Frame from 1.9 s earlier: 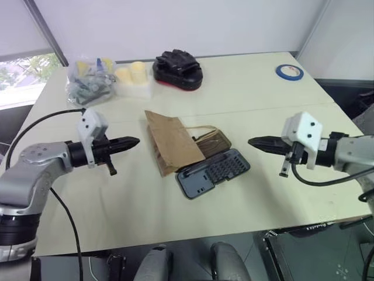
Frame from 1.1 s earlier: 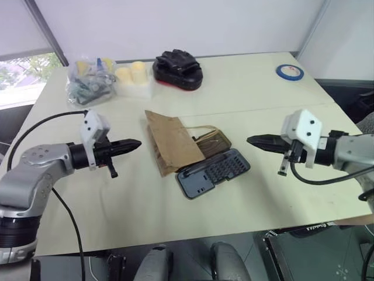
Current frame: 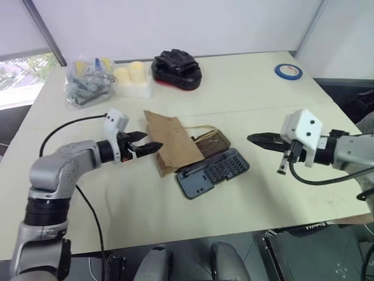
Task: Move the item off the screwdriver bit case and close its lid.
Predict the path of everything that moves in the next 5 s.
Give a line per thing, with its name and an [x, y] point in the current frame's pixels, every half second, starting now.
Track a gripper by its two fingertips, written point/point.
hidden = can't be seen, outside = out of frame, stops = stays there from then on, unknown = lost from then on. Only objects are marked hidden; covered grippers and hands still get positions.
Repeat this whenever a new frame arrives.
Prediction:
brown paper bag: [174, 142] [174, 142] [175, 141] [102, 144] [50, 162] [39, 167] [34, 170] stops
left gripper: [147, 135]/[163, 144] [156, 140]/[174, 145] [164, 143]/[167, 143] [98, 146]/[101, 147] [51, 166]/[53, 167] [44, 170]/[53, 163] [83, 163]/[97, 160] [136, 146]/[152, 157] [159, 148]/[171, 165] [168, 148]/[179, 168] [167, 149]/[179, 169]
right gripper: [247, 137]/[247, 139] [246, 136]/[246, 138] [247, 133]/[247, 136] [234, 137]/[234, 139] [224, 138]/[224, 139] [224, 140]/[224, 142] [225, 140]/[225, 142] [224, 138]/[224, 140] [227, 123]/[219, 138] [226, 114]/[213, 131] [220, 122]/[214, 136]

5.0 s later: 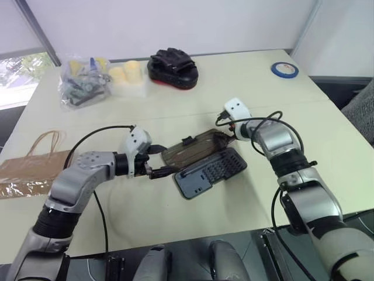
screwdriver bit case with tinted lid: [203, 163] [207, 162] [212, 160] [206, 162] stops
left gripper: [167, 149]/[179, 169] [167, 145]/[179, 164] [165, 142]/[178, 162] [165, 140]/[178, 160] [165, 140]/[178, 159] [171, 142]/[181, 162] [180, 152]/[189, 174] [185, 162]/[185, 165] [182, 181]/[182, 184] stops
right gripper: [220, 122]/[214, 136] [218, 130]/[216, 135] [228, 136]/[228, 138] [224, 139]/[224, 141] [226, 139]/[224, 141] [231, 129]/[223, 136] [239, 114]/[222, 119] [236, 111]/[218, 116] [239, 114]/[222, 120] [227, 122]/[214, 136] [219, 129]/[209, 142]

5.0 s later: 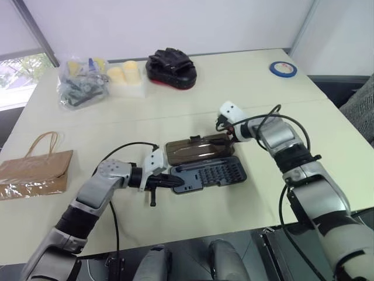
screwdriver bit case with tinted lid: [205, 163] [191, 151] [186, 150] [183, 151] [180, 152] [179, 153] [181, 158] [182, 162] [184, 167] [186, 168] [188, 169]
left gripper: [185, 181]/[184, 183] [183, 183]/[183, 185] [185, 173]/[185, 175] [172, 157]/[171, 159] [158, 141]/[158, 143] [152, 131]/[153, 133] [155, 136]/[156, 138] [159, 140]/[159, 142] [162, 152]/[162, 154] [164, 165]/[163, 168] [164, 173]/[163, 176]
right gripper: [219, 129]/[209, 142] [220, 135]/[219, 138] [217, 133]/[216, 135] [212, 130]/[211, 132] [207, 127]/[207, 129] [208, 125]/[208, 129] [224, 125]/[221, 140] [239, 125]/[234, 150] [249, 124]/[240, 154] [232, 130]/[222, 158] [217, 139]/[207, 166]

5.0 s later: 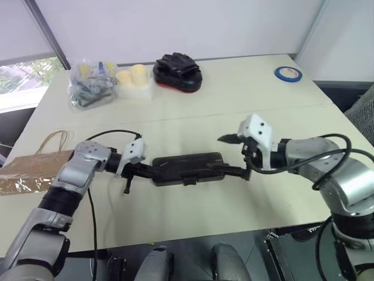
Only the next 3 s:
left gripper: [164, 173]/[163, 176] [178, 151]/[178, 153] [185, 146]/[185, 148] [192, 150]/[192, 152] [191, 150]/[190, 153] [187, 151]/[186, 153] [175, 133]/[175, 135]
right gripper: [217, 139]/[207, 166] [198, 180]/[198, 183] [189, 185]/[189, 187] [184, 181]/[184, 183] [181, 180]/[181, 183] [180, 180]/[180, 182] [213, 178]/[213, 180]

